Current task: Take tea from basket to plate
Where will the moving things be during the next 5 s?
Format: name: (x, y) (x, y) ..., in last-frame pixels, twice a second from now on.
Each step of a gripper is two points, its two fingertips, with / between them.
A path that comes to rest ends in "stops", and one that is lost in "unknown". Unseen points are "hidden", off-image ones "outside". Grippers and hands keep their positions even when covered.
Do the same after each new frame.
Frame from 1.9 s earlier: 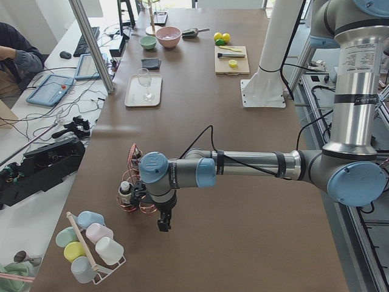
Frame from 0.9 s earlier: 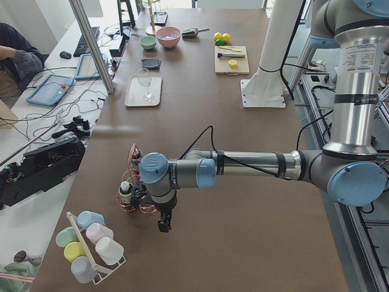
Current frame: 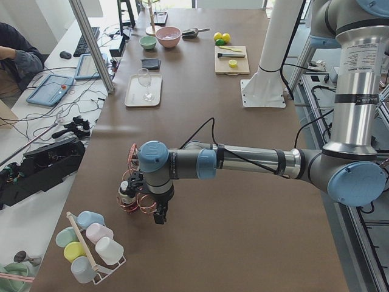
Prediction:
robot's left gripper: (164, 220)/(169, 198) (156, 196)/(161, 175) (146, 188)/(158, 169) (134, 181)/(157, 170) (135, 172)/(159, 167) (126, 162)/(150, 161) (122, 161)/(146, 160) (122, 158)/(146, 158) (126, 155)/(148, 156) (128, 160)/(148, 160) (128, 158)/(141, 159)

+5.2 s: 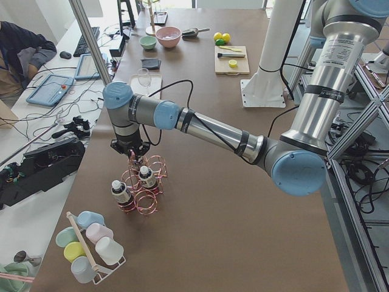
copper wire basket: (142, 183) (147, 177) (153, 170) (157, 162) (160, 150) (163, 138) (167, 123) (172, 108) (183, 96) (191, 87) (196, 84)
white-capped tea bottle: (138, 162) (140, 156) (142, 150) (144, 143) (146, 134) (149, 124) (156, 108) (163, 94) (172, 82) (179, 73) (184, 70)
white-capped tea bottle: (123, 195) (129, 190) (135, 185) (141, 178) (147, 166) (152, 153) (154, 136) (159, 119) (172, 106) (183, 95) (189, 91)
white-capped tea bottle: (148, 179) (153, 172) (159, 164) (164, 155) (166, 144) (169, 133) (172, 118) (178, 104) (187, 91) (195, 81) (200, 77)
robot's left gripper: (132, 159)/(138, 160) (126, 158)/(132, 158) (130, 142)/(137, 142) (133, 129)/(140, 130) (138, 121)/(144, 122) (144, 109)/(150, 109) (150, 93)/(155, 94) (159, 78)/(164, 78) (172, 65)/(177, 65) (182, 57)/(186, 57) (190, 53)/(194, 52)
robot's right gripper: outside outside outside outside (192, 1)/outside (191, 5)/(188, 1) (188, 6)/(186, 1) (185, 12)/(183, 8) (182, 12)/(178, 8) (180, 11)/(174, 9) (179, 20)/(172, 17)

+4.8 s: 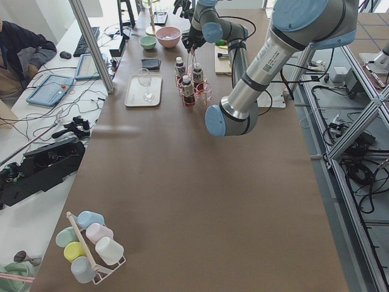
white-capped tea bottle: (181, 71) (191, 68) (187, 67) (183, 69) (183, 76) stops
white-capped tea bottle: (188, 91) (191, 89) (184, 88) (180, 90) (181, 97) (179, 97) (178, 96) (178, 96) (182, 97) stops
white-capped tea bottle: (198, 78) (205, 76) (200, 77) (196, 80) (196, 85) stops
robot's left gripper: (188, 53)/(192, 53) (191, 53)/(194, 53) (189, 52)/(193, 53) (184, 51)/(188, 52) (181, 59)/(185, 60) (185, 61)/(189, 62) stops
robot's right gripper: (180, 18)/(173, 15) (179, 22)/(172, 19) (181, 30)/(174, 27) (185, 40)/(177, 37) (184, 43)/(176, 40) (184, 46)/(177, 43) (180, 48)/(172, 44) (182, 52)/(175, 48) (182, 54)/(174, 49) (183, 58)/(176, 53) (182, 64)/(174, 58)

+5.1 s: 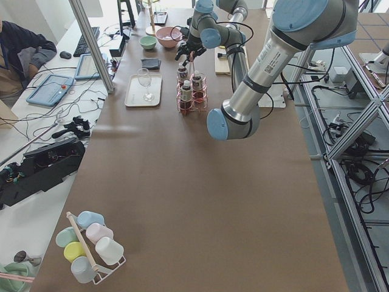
copper wire basket: (192, 91) (192, 91) (192, 91) (192, 91) (192, 91) (192, 89) (191, 88) (190, 86) (183, 88) (176, 94) (167, 116)
white-capped tea bottle: (183, 76) (183, 76) (183, 76) (182, 70) (182, 64) (177, 55) (171, 45) (164, 35) (151, 38) (140, 41) (138, 48)
white-capped tea bottle: (185, 97) (185, 97) (185, 97) (185, 97) (185, 97) (185, 96) (185, 95) (184, 94) (177, 98) (170, 103) (160, 127)
white-capped tea bottle: (198, 87) (198, 87) (198, 87) (198, 87) (198, 87) (197, 86) (196, 84) (196, 83) (188, 85) (181, 89) (173, 112)
robot's left gripper: (188, 60)/(192, 61) (188, 60)/(192, 61) (188, 60)/(192, 61) (188, 60)/(192, 61) (188, 60)/(192, 60) (188, 60)/(192, 60) (188, 60)/(192, 60) (185, 58)/(189, 59) (180, 57)/(184, 57) (167, 63)/(172, 63) (155, 82)/(160, 82)
robot's right gripper: (182, 65)/(175, 60) (181, 67)/(176, 63) (179, 67)/(177, 64) (177, 58)/(174, 56) (178, 49)/(175, 47) (172, 36)/(170, 34) (164, 25)/(161, 23) (158, 16)/(156, 15) (150, 15)/(148, 14) (131, 22)/(130, 20) (133, 39)/(132, 36)

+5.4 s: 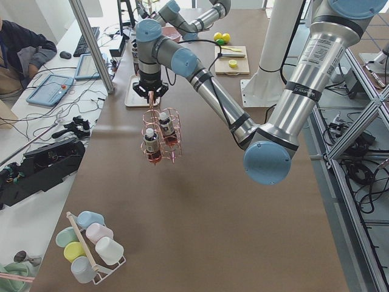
copper wire basket: (160, 133) (155, 147) (149, 160) (145, 171) (146, 174) stops
white-capped tea bottle: (137, 54) (139, 59) (141, 64) (142, 68) stops
white-capped tea bottle: (153, 145) (145, 160) (137, 174) (132, 186) (133, 189) (130, 192) (132, 193) (131, 192) stops
white-capped tea bottle: (168, 129) (162, 143) (156, 157) (152, 167) (153, 171) stops
robot's left gripper: (149, 103)/(154, 103) (136, 125)/(141, 126) (132, 140)/(138, 140) (131, 145)/(137, 145) (131, 150)/(136, 150) (130, 154)/(136, 154) (131, 154)/(137, 155) (133, 154)/(139, 155) (135, 153)/(140, 154) stops
robot's right gripper: (132, 45)/(131, 42) (134, 52)/(133, 49) (135, 55)/(134, 53) (136, 56)/(135, 53) (136, 57)/(135, 54) (137, 57)/(135, 51) (137, 48)/(135, 41) (154, 27)/(151, 20) (165, 14)/(164, 7) (180, 9)/(178, 1) (188, 10)/(188, 5)

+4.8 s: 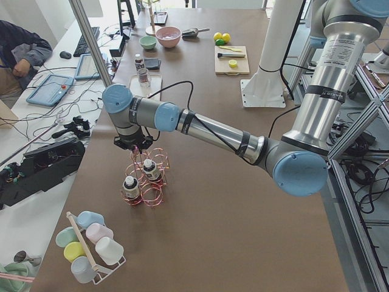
robot's left gripper: (135, 153)/(141, 153) (137, 151)/(142, 150) (137, 152)/(144, 151) (131, 151)/(149, 149) (130, 159)/(152, 153) (132, 190)/(155, 176) (137, 206)/(153, 184) (141, 203)/(147, 179) (141, 209)/(146, 186) (144, 212)/(148, 190) (153, 216)/(157, 194)
robot's right gripper: (186, 9)/(185, 3) (191, 12)/(190, 8) (192, 11)/(192, 7) (193, 8)/(194, 4) (193, 5)/(194, 0) stops

